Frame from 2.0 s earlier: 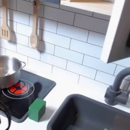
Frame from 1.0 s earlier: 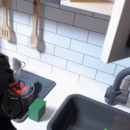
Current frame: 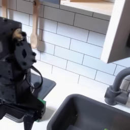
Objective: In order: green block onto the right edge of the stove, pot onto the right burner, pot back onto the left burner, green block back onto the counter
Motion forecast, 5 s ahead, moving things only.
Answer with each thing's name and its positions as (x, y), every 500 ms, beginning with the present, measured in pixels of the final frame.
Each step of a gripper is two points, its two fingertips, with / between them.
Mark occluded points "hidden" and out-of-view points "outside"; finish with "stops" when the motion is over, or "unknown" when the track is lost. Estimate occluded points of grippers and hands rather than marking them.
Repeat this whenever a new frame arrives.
gripper: (6, 116)/(30, 124) (17, 105)/(39, 111) (19, 100)/(40, 107) (19, 100)/(40, 107) (19, 100)/(40, 107) (22, 100)/(42, 107) (26, 105)/(46, 111) (29, 103)/(47, 109) (29, 102)/(48, 108) (29, 102)/(47, 107) (28, 100)/(46, 105)

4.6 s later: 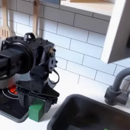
green block: (37, 110) (37, 110) (37, 110) (36, 110) (36, 110) (35, 110) (34, 110) (32, 106) (29, 99) (24, 100) (19, 101)
gripper: (28, 101)/(46, 106) (28, 100)/(46, 105) (29, 104)/(47, 109) (28, 106)/(46, 111) (25, 106)/(43, 110) (26, 106)/(43, 110) (28, 108)/(39, 111) (28, 108)/(39, 111) (26, 99)/(35, 101) (16, 94)/(25, 97) (11, 99)/(20, 101)

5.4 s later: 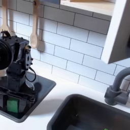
steel pot: (3, 72) (3, 72) (3, 72) (3, 72) (3, 72) (3, 72) (3, 72) (3, 72) (3, 72) (2, 73) (5, 75)
gripper: (8, 101)/(21, 105) (6, 97)/(24, 102) (9, 81)/(27, 86) (9, 73)/(27, 77) (4, 65)/(21, 69) (2, 63)/(19, 66) outside/(15, 64) outside/(9, 66) outside/(6, 71) outside/(6, 74) outside/(12, 79)

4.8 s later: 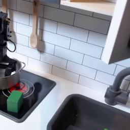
green block: (15, 102) (16, 105) (18, 108) (20, 111) stops
steel pot: (2, 73) (8, 79) (13, 85) (16, 87) stops
gripper: outside/(7, 76) (2, 80)/(18, 84) (8, 83)/(24, 88) (13, 85)/(28, 90) (13, 82)/(29, 87) (13, 75)/(29, 80) (13, 71)/(30, 77) (16, 68)/(33, 74) (18, 79)/(37, 86) (11, 91)/(30, 100) (7, 93)/(27, 103)

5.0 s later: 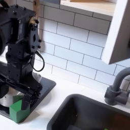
gripper: (7, 93)/(27, 103) (7, 93)/(27, 102) (7, 93)/(27, 103) (6, 94)/(27, 104) (1, 103)/(22, 113) outside/(23, 126) outside outside outside outside outside

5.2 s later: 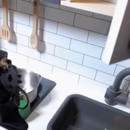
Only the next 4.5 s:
gripper: outside (7, 108)/(22, 114) (20, 89)/(21, 89) (25, 71)/(25, 71) (24, 53)/(24, 53) (22, 40)/(22, 40) (24, 26)/(24, 26) (21, 16)/(21, 16) (13, 8)/(13, 8) (11, 4)/(11, 4)

